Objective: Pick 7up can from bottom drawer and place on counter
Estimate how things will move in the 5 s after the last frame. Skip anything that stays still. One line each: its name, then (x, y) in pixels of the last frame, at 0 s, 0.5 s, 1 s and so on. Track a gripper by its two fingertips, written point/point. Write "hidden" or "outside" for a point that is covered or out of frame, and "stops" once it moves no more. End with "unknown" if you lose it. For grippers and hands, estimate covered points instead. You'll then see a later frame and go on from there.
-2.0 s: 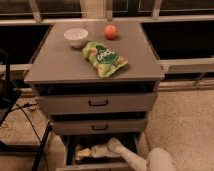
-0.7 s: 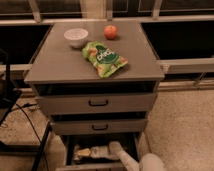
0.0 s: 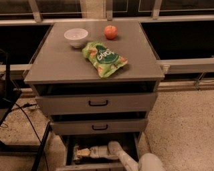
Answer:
silver 7up can: (77, 154) (75, 154) (74, 154) (73, 154) (73, 154) (72, 154) (72, 154) (72, 154) (72, 154) (73, 153) (73, 152)
robot gripper: (77, 153)/(79, 155) (74, 153)/(76, 155) (72, 153)/(74, 155) (70, 154)/(72, 155) (68, 155)/(71, 155) (67, 155)/(70, 155) (67, 155)/(70, 154) (67, 155)/(69, 154) (67, 155)/(69, 153) (67, 155)/(70, 152) (67, 154)/(70, 152)

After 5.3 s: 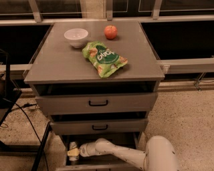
silver 7up can: (74, 151) (75, 151) (78, 151) (81, 152) (86, 152) (91, 150) (97, 148) (101, 147) (107, 147) (108, 146) (110, 146)
robot gripper: (68, 154)/(70, 151) (69, 153)/(72, 150) (71, 153)/(74, 151) (74, 154)/(77, 151) (79, 154)/(81, 151) (84, 152)/(86, 149) (89, 150)/(91, 147) (93, 147)/(95, 145) (99, 147)/(100, 145) (100, 146)/(102, 144) (102, 145)/(103, 143)

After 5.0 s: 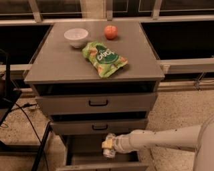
silver 7up can: (110, 146) (115, 143) (121, 141) (125, 140) (126, 140) (134, 132) (142, 124) (147, 119) (149, 116) (155, 104) (157, 94)
robot gripper: (102, 145)/(103, 143) (107, 142)/(108, 141) (112, 140)/(113, 139) (115, 138)/(117, 137) (117, 139)/(119, 137) (124, 130)/(126, 129) (131, 122)/(134, 122) (136, 117)/(139, 117) (138, 115)/(141, 114) (143, 103)/(146, 101) (145, 93)/(149, 91)

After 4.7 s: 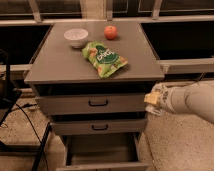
silver 7up can: (156, 100) (157, 91) (158, 83) (159, 77) (158, 71) (153, 63) (149, 58) (145, 56) (143, 56) (141, 57) (141, 58)
robot gripper: (144, 99)/(148, 97) (145, 90)/(150, 88) (145, 82)/(151, 79) (145, 76)/(152, 73) (144, 70)/(153, 67) (140, 64)/(151, 60) (136, 60)/(150, 55) (133, 58)/(149, 53) (131, 58)/(149, 53) (130, 59)/(149, 54) (130, 60)/(150, 55)

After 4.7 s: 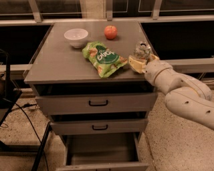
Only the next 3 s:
robot gripper: (129, 59)/(149, 54) (130, 60)/(150, 55) (131, 61)/(151, 56) (132, 61)/(152, 57) (132, 61)/(152, 57) stops

